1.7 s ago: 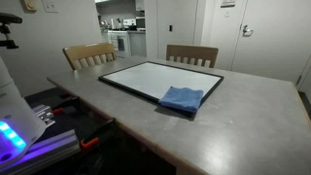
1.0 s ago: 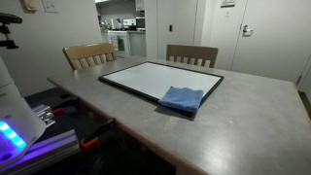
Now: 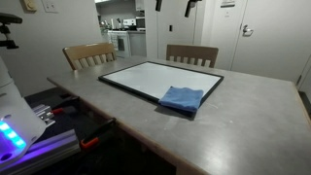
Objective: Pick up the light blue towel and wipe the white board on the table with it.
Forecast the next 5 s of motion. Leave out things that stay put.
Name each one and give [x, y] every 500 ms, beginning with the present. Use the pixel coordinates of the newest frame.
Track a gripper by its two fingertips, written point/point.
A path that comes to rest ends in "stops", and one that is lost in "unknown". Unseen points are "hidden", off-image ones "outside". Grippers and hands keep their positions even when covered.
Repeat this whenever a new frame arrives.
gripper: [187, 17]/[160, 12] [189, 29]/[164, 22] [198, 55]/[173, 46] [206, 68]/[182, 59] [207, 71]/[185, 61] [210, 84]/[189, 72] [208, 95]/[189, 83] [204, 98]/[186, 85] [200, 103]/[183, 88] [200, 104]/[183, 89] [199, 102]/[183, 86]

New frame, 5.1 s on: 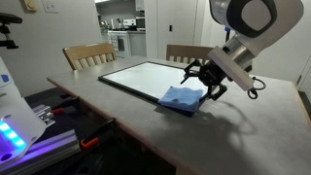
light blue towel: [181, 99] [177, 98] [176, 97] [178, 94] [191, 89] [207, 86] [220, 88] [216, 93] [209, 98] [203, 100] [195, 98]
gripper: [199, 102]/[182, 86] [193, 103]/[182, 92] [189, 100]/[188, 98] [194, 95]/[193, 95] [201, 81]/[200, 81] [213, 71]/[212, 71] [232, 70]/[231, 70] [220, 80]/[219, 79] [208, 86]/[207, 85] [195, 90]/[194, 90] [182, 90]/[182, 90]

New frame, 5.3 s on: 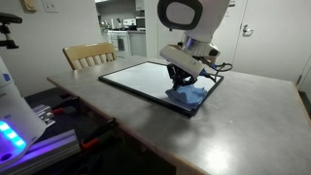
light blue towel: [187, 96] [179, 95] [172, 93] [166, 91] [160, 88] [156, 87] [152, 84] [147, 82] [140, 80] [135, 79] [129, 78]
gripper: [175, 90]/[175, 90] [167, 91]/[167, 91] [159, 88]/[159, 88] [153, 88]/[153, 87] [150, 86]/[149, 85] [147, 84]/[147, 84] [145, 82]/[145, 82] [139, 80]/[138, 80] [132, 79]/[131, 78] [127, 78]/[126, 78] [121, 76]/[121, 76]

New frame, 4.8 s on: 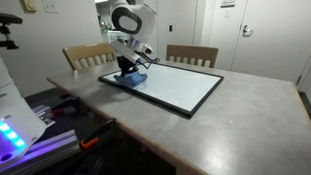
light blue towel: [131, 79] [128, 77] [124, 75] [122, 73] [120, 71] [121, 63] [124, 52] [124, 49] [123, 52] [124, 57] [127, 61]
gripper: [123, 77]/[123, 77] [121, 77]/[120, 76] [118, 74]/[118, 74] [112, 73]/[112, 73] [113, 70]/[112, 70] [116, 55]/[116, 55] [122, 38]/[121, 38] [125, 42]/[124, 41] [122, 43]/[122, 43] [125, 50]/[125, 49] [130, 55]/[130, 55]

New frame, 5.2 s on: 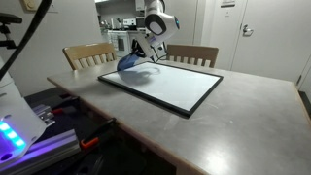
light blue towel: [128, 62] [131, 63] [135, 67] [138, 69] [141, 70] [146, 72] [153, 74] [158, 76] [163, 77] [168, 79] [172, 80]
gripper: [131, 56]/[131, 56] [135, 59]/[135, 59] [140, 65]/[140, 64] [146, 68]/[145, 67] [150, 70]/[150, 69] [153, 72]/[153, 72] [163, 77]/[163, 77] [170, 81]/[170, 81] [175, 82]/[175, 82] [180, 84]/[180, 84] [185, 86]/[185, 85]

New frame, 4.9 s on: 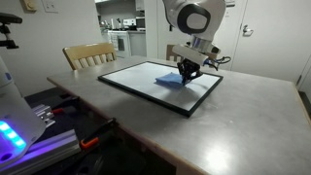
light blue towel: [171, 80] [176, 82] [181, 83] [186, 84] [191, 85] [200, 84] [220, 79] [229, 77] [220, 80] [214, 81] [212, 79]
gripper: [184, 85]/[183, 85] [189, 87]/[189, 87] [196, 90]/[195, 89] [201, 90]/[201, 90] [207, 88]/[207, 87] [212, 82]/[211, 82] [229, 69]/[228, 69] [241, 56]/[240, 56] [232, 63]/[231, 63] [213, 72]/[213, 72] [202, 70]/[202, 69]

